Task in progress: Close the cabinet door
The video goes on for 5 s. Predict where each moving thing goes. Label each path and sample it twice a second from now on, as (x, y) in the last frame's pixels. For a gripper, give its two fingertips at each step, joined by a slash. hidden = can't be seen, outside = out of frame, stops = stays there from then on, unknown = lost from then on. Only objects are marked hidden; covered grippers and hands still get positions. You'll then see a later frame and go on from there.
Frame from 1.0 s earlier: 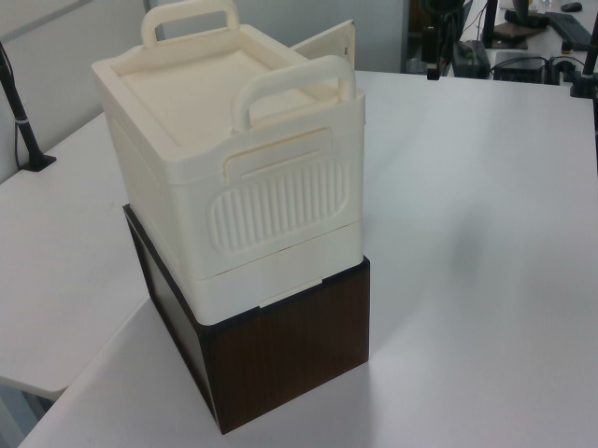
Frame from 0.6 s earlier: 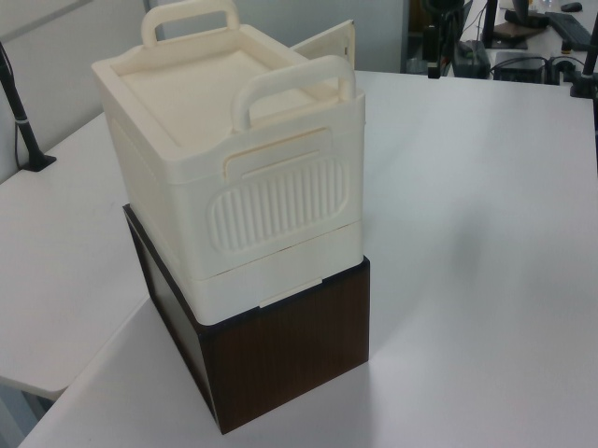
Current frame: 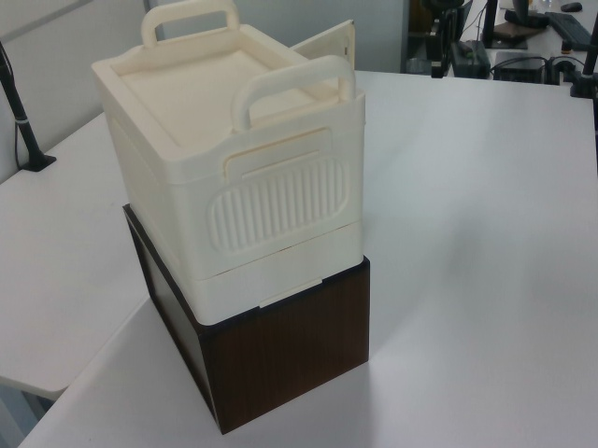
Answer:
cream cabinet door: (320, 77) (320, 77) (320, 77) (324, 78) (338, 85) (352, 96) (348, 122) hidden hidden hidden hidden
gripper: (440, 73)/(435, 81) (394, 46)/(394, 46) outside (321, 16)/(321, 16) (344, 36)/(343, 36) (356, 54)/(356, 54) (363, 67)/(363, 67) (365, 64)/(365, 64) (404, 73)/(404, 73) (425, 82)/(424, 84) (436, 73)/(425, 90)

